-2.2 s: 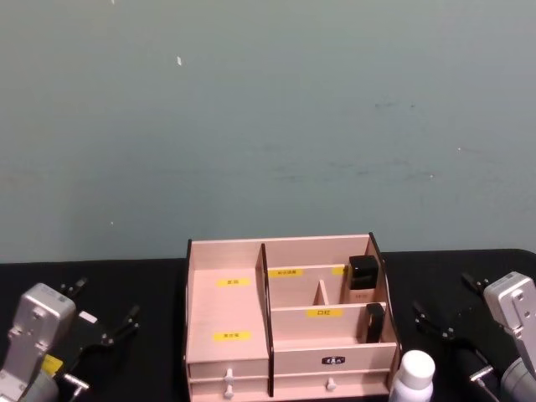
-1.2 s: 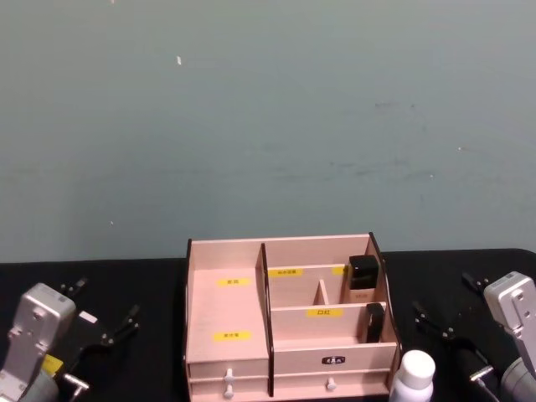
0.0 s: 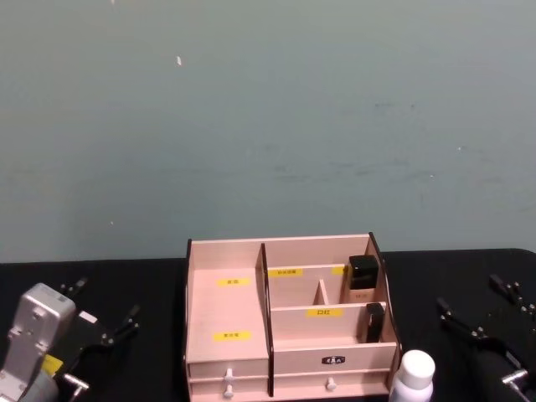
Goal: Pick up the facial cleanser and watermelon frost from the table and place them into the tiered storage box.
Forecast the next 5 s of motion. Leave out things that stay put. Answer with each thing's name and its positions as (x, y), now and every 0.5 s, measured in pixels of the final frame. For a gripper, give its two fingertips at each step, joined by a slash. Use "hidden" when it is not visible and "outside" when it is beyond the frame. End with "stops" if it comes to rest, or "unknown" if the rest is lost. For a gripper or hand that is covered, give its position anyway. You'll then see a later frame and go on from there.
white spray bottle: (411, 393) (411, 393) (411, 393) (411, 393) (411, 393) (411, 393) (411, 393) (411, 393) (412, 392) (412, 392) (405, 368)
right gripper: (440, 301)/(492, 279) (457, 319)/(506, 291) (457, 366)/(504, 324) (434, 398)/(478, 354) (406, 400)/(448, 359) (391, 400)/(431, 360) (383, 400)/(421, 362) (381, 400)/(419, 363) (385, 400)/(417, 365) (391, 398)/(414, 370) (386, 371)/(411, 344)

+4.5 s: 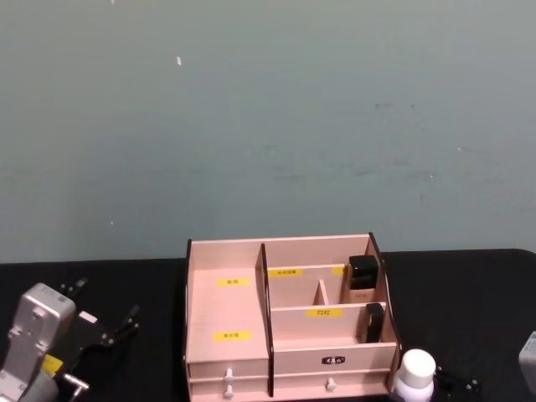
white spray bottle: (412, 392) (405, 368) (398, 344) (388, 316) (368, 278) (346, 257) (324, 252) (309, 254) (307, 259) (307, 262) (297, 272)
right gripper: (391, 398)/(414, 370) (386, 371)/(411, 344) (381, 345)/(408, 318) (373, 315)/(401, 289) (353, 277)/(381, 252) (331, 256)/(359, 232) (310, 251)/(336, 226) (295, 252)/(320, 227) (291, 257)/(314, 233) (291, 260)/(313, 236) (289, 262)/(312, 235)

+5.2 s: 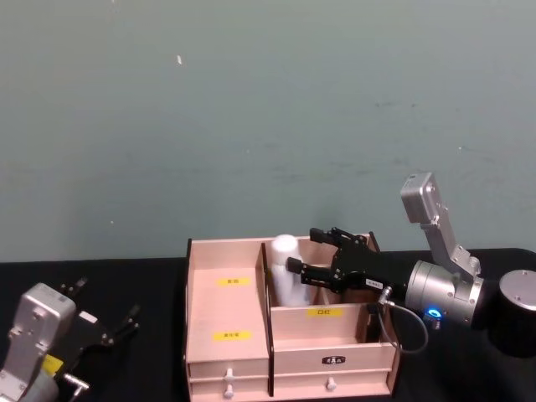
right gripper: (287, 264)/(311, 234) (288, 264)/(313, 232) (289, 264)/(315, 229) (295, 265)/(322, 228) (320, 269)/(348, 229) (338, 331)/(363, 281) (348, 383)/(368, 327) (342, 389)/(361, 343) (336, 396)/(353, 360) (330, 400)/(345, 377) (330, 400)/(344, 393)

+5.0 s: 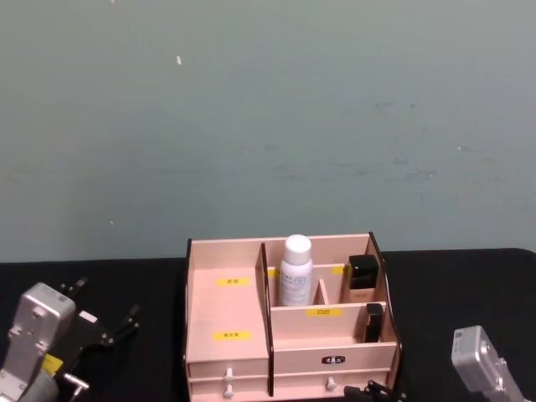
right gripper: (330, 400)/(344, 393) (325, 400)/(338, 400) (322, 400)/(335, 400) (324, 400)/(338, 400) (333, 400)/(346, 400) (339, 400)/(353, 400) (338, 400)/(353, 400) (335, 400)/(349, 400) stops

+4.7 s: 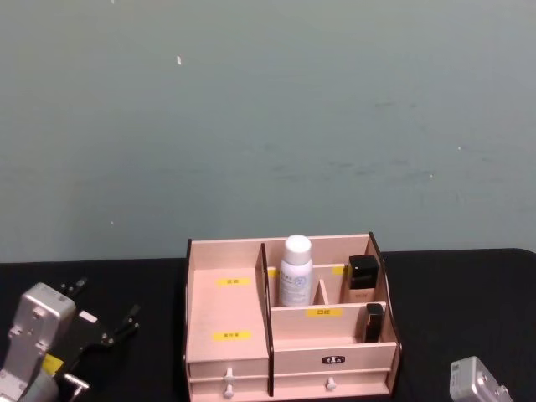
cream jar with blue lid: hidden hidden hidden hidden hidden hidden (343, 400) (328, 387) (304, 364) (280, 343) (258, 325)
right gripper: (332, 400)/(346, 400) (334, 400)/(345, 400) (335, 400)/(344, 400) (335, 400)/(343, 400) (336, 400)/(344, 400) (337, 400)/(346, 400) (338, 400)/(348, 400) (324, 399)/(335, 360) (301, 377)/(313, 331) (278, 354)/(289, 311) (255, 335)/(267, 294)

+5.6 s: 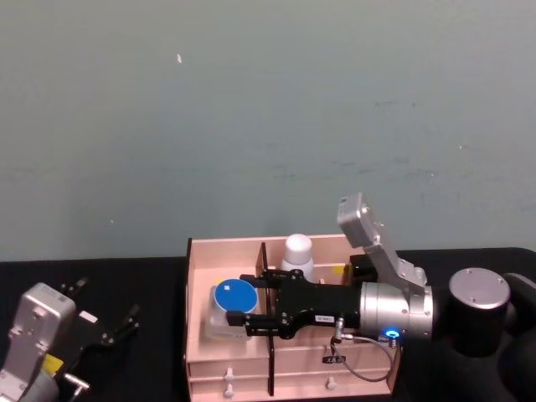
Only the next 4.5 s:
right gripper: (227, 317)/(240, 280) (218, 312)/(234, 278) (219, 311)/(236, 278) (219, 310)/(237, 277) (218, 314)/(239, 275) (219, 313)/(242, 270) (222, 308)/(246, 263) (261, 350)/(282, 296) (334, 355)/(353, 308) (406, 313)/(452, 295)

